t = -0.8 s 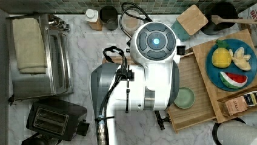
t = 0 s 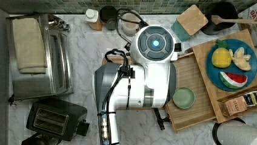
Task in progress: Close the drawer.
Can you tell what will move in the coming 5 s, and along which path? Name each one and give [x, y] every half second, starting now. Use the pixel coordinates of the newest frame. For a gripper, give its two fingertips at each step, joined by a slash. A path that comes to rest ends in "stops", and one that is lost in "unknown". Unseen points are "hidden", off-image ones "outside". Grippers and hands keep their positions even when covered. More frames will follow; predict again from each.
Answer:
wooden drawer with black handle: [184, 92] [184, 92] [184, 92] [184, 92] [184, 92] [184, 92] [185, 92] [189, 90] [196, 88] [207, 84] [219, 79]
small green bowl: [184, 98] [184, 98] [184, 98] [184, 98] [184, 98] [184, 98] [185, 97] [189, 96] [196, 93] hidden hidden
gripper: [141, 59]/[138, 57] [138, 64]/[134, 63] [132, 72]/[128, 73] [129, 76]/[126, 78] [134, 89]/[131, 90] [142, 101]/[139, 102] [149, 99]/[146, 100] [155, 97]/[152, 98] [161, 93]/[158, 94] [174, 89]/[172, 90] [187, 85]/[184, 86]

